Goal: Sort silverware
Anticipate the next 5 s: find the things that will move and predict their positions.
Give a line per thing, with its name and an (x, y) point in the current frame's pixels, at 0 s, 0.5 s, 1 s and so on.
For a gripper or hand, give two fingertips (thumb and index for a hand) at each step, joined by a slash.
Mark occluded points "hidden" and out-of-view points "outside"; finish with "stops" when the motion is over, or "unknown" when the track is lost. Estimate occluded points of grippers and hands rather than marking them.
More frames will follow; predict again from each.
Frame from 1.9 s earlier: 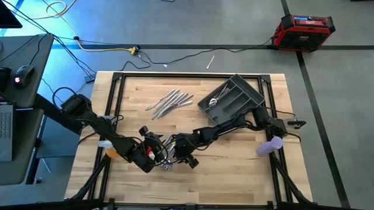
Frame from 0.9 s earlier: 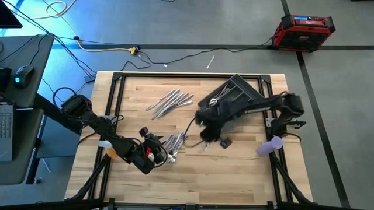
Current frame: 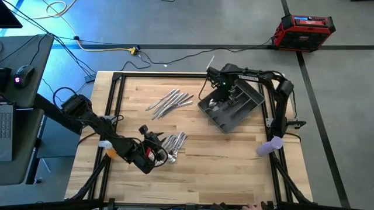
silver fork: (178, 149) (178, 149) (178, 149) (178, 149) (178, 149) (186, 145) (198, 134) (218, 107) (225, 102) hidden (226, 103)
robot's right gripper: (222, 103)/(222, 103) (229, 100)/(227, 97) (200, 133)/(197, 131) (181, 150)/(179, 148) (181, 151)/(178, 148) (182, 151)/(181, 151) (200, 136)/(200, 136) (219, 104)/(219, 104) (226, 99)/(225, 98) (219, 112)/(217, 109) (188, 146)/(185, 144)

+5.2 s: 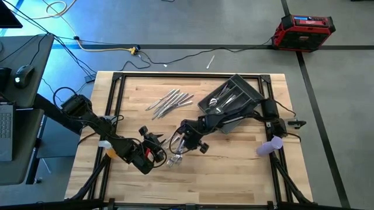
silver fork: (178, 150) (178, 150) (190, 141) (202, 130) (217, 114) (226, 104) stops
silver fork: (182, 148) (181, 148) (182, 143) stops
robot's right gripper: (187, 148)/(184, 146) (186, 146)/(183, 143) (189, 147)/(188, 147) (209, 124)/(209, 124) (224, 100)/(224, 100) (231, 98)/(229, 95) (211, 117)/(209, 114) (187, 135)/(184, 132) (184, 138)/(181, 136) (190, 139)/(187, 136) (186, 145)/(183, 142)

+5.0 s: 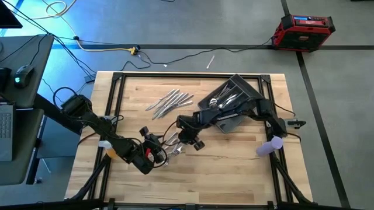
silver fork: (181, 141) (196, 131) (215, 114) (226, 104) stops
robot's right gripper: (186, 145)/(183, 142) (195, 138)/(195, 138) (223, 103)/(223, 103) (230, 99)/(230, 99) (231, 94)/(229, 91) (202, 117)/(200, 114) (173, 148)/(173, 145) (163, 153)/(163, 146) (164, 149)/(164, 148) (169, 151)/(169, 151) (167, 154)/(165, 148)

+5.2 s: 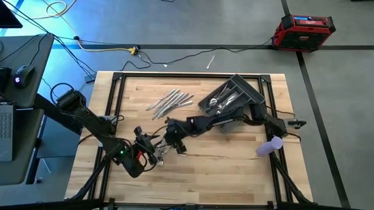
silver fork: (162, 151) (162, 151) (162, 151) (163, 151) (166, 150) (168, 159) (173, 168) (174, 172) (175, 171) (186, 156) (201, 137)
silver fork: (169, 154) (169, 154) (170, 155) (171, 156) (172, 156) (176, 159) stops
silver fork: (161, 150) (161, 150) (161, 150) (161, 150) (165, 149) (167, 157) (170, 164) (170, 165) (170, 165) (173, 162) (173, 162)
robot's right gripper: (167, 146)/(164, 139) (167, 153)/(164, 148) (169, 157)/(168, 151) (170, 157)/(170, 152) (171, 153)/(171, 153) (174, 158)/(174, 157) (175, 167)/(172, 159) (175, 174)/(173, 167) (176, 170)/(176, 169) (188, 156)/(188, 156) (225, 114)/(225, 114)

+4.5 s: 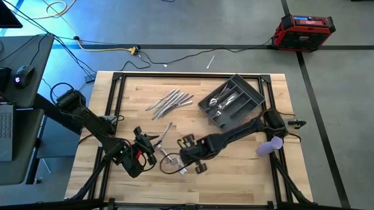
silver fork: (186, 156) (201, 137) (216, 117) (228, 101) hidden (228, 101) stops
silver fork: (177, 159) (177, 159) (177, 159) (177, 159) (177, 159) (177, 159) (177, 159) (181, 157) (187, 151) (194, 142) (200, 134)
silver fork: (173, 162) (173, 162) (173, 162) (173, 162) (173, 162) (173, 162) (173, 162) (175, 161) (180, 158) (186, 154) (191, 151)
robot's right gripper: (188, 156)/(188, 156) (225, 114)/(225, 114) (227, 100)/(227, 100) (233, 96)/(232, 93) (216, 110)/(215, 103) (189, 152)/(187, 145) (174, 162)/(173, 156) (177, 158)/(177, 156) (197, 145)/(197, 145) (203, 141)/(203, 140) (212, 127)/(212, 127)

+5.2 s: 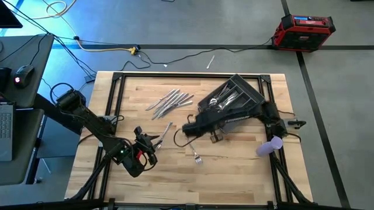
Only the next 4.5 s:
silver fork: (203, 131) (220, 103) (225, 101) (227, 101) hidden (227, 101) (227, 101) (227, 101) (227, 101) hidden
silver fork: (193, 149) (193, 149) (193, 149) (193, 149) (193, 149) hidden hidden (195, 144) (206, 120) (222, 106)
human hand: outside outside (251, 208)/(260, 206) (242, 207)/(257, 207) outside outside outside outside outside outside
robot's right gripper: (212, 121)/(212, 121) (221, 99)/(221, 99) (225, 101)/(225, 100) (228, 96)/(225, 92) (202, 146)/(197, 143) (196, 152)/(191, 152) (195, 151)/(191, 150) (190, 152)/(190, 152) (202, 121)/(202, 121) (221, 101)/(221, 101)

